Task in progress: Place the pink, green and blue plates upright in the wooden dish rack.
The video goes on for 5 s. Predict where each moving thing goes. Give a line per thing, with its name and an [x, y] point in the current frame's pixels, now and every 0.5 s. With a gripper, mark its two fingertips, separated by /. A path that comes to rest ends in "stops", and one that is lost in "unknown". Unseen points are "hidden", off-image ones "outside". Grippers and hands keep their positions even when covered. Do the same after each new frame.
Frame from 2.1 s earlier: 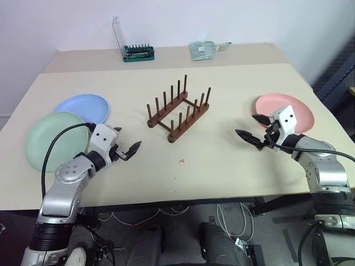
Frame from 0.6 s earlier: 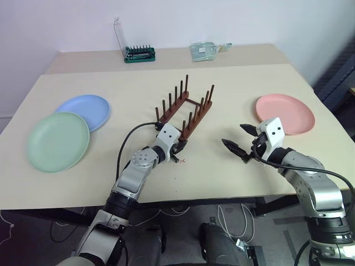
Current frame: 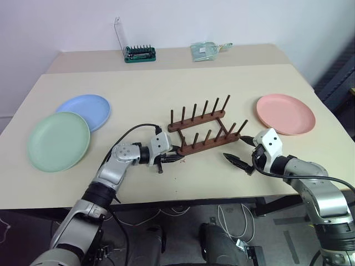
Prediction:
wooden dish rack: [205, 129] [205, 130] [208, 130] [205, 128] [202, 120] [201, 116] stops
pink plate: [285, 114] [285, 114] [285, 114] [285, 114] [284, 114] [283, 114] [286, 112] [286, 63] [257, 54] [237, 76] [233, 88]
left gripper: [181, 148]/[185, 156] [174, 135]/[181, 156] [170, 166]/[172, 168] [189, 152]/[191, 156] [185, 148]/[187, 151] [187, 153]/[189, 156] [190, 153]/[192, 157] [189, 153]/[191, 156] [190, 153]/[192, 156] [179, 149]/[184, 156] [160, 144]/[170, 158]
right gripper: [239, 137]/[223, 154] [243, 140]/[227, 156] [234, 156]/[233, 158] [231, 144]/[230, 146] [251, 132]/[247, 137] [278, 122]/[270, 131] [287, 117]/[281, 126] [281, 74]/[278, 77] [258, 59]/[256, 61] [253, 62]/[247, 67] [268, 49]/[253, 59]

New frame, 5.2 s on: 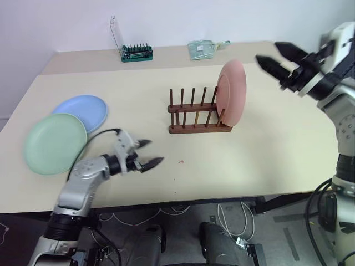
green plate: [58, 142] [57, 142] [56, 142] [70, 127] [109, 88] [141, 56] [149, 59] [165, 55] [193, 53] [211, 69] [208, 86]
left gripper: [152, 141]/[164, 158] [52, 148]/[59, 141] [24, 167]/[26, 149] [53, 141]/[54, 131] [80, 96]/[82, 89] [104, 58]/[106, 54] [112, 55]/[114, 51] [56, 44]/[71, 36] [88, 84]/[106, 84] [145, 121]/[158, 129] [152, 124]/[165, 134]
right gripper: [274, 43]/[255, 56] [204, 86]/[194, 109] [183, 104]/[177, 128] [178, 101]/[173, 126] [171, 90]/[167, 118] [163, 79]/[161, 110] [159, 82]/[161, 98] [172, 79]/[171, 84] [193, 66]/[190, 69] [207, 71]/[205, 73] [214, 79]/[200, 78]

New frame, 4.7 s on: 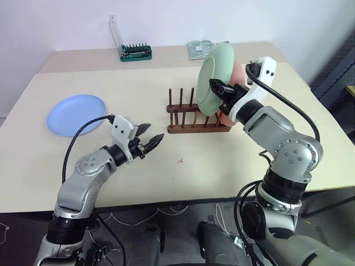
green plate: [215, 79] [204, 90] stops
blue plate: [76, 115] [76, 115] [76, 115] [79, 114] [104, 82] [129, 50] [149, 34] [151, 28] [158, 33] [171, 67] [179, 83]
left gripper: [151, 124]/[164, 134] [152, 125]/[166, 134] [103, 111]/[121, 106] [58, 129]/[61, 116] [75, 94]/[78, 84] [93, 58]/[96, 52] [106, 37]/[112, 32] [63, 48]/[81, 36] [43, 85]/[65, 76] [110, 117]/[131, 121] [123, 117]/[143, 124]
right gripper: [211, 79]/[209, 80] [216, 79]/[194, 77] [209, 50]/[184, 71] [194, 47]/[172, 79] [177, 53]/[164, 85] [159, 60]/[156, 92] [152, 66]/[154, 89] [151, 62]/[151, 67] [154, 51]/[149, 54] [168, 64]/[165, 65] [177, 68]/[173, 70]

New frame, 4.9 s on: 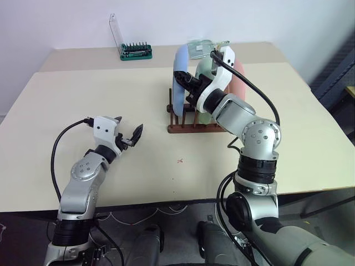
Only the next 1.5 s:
blue plate: [180, 80] [178, 92] [180, 95] [180, 95]
left gripper: [122, 116]/[143, 124] [125, 118]/[145, 126] [125, 124]/[145, 132] [121, 134]/[139, 142]
right gripper: [176, 71]/[174, 73] [181, 58]/[169, 60] [241, 89]/[229, 99] [256, 121]/[246, 131]

